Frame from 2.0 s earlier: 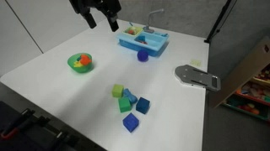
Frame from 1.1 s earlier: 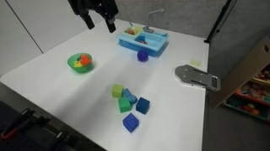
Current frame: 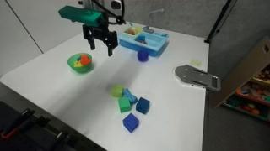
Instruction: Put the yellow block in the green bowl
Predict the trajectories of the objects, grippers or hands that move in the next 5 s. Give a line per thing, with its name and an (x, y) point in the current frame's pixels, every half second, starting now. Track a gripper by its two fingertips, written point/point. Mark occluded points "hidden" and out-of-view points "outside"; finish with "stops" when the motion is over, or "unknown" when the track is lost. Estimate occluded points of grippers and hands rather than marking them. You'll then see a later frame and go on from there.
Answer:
gripper: (110, 56)/(94, 50) (118, 68)/(103, 62) (123, 77)/(108, 72) (123, 78)/(108, 74) (124, 82)/(109, 78) (124, 84)/(109, 82) (126, 85)/(111, 83) (127, 88)/(113, 86) (126, 90)/(112, 88) (123, 91)/(110, 89) (120, 88)/(112, 87)

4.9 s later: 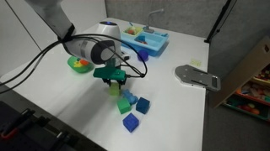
yellow block: (115, 89) (112, 76) (106, 63) (101, 59) (90, 52) (78, 47) (71, 50) (71, 54) (73, 59) stops
gripper: (120, 89)/(111, 88) (118, 76)/(109, 76) (110, 61)/(101, 60) (109, 60)/(100, 60) (99, 51)/(90, 51) (82, 46)/(73, 47) (74, 49)/(65, 50) (75, 53)/(66, 54) (79, 54)/(64, 55) (83, 45)/(68, 47) (96, 33)/(81, 34)

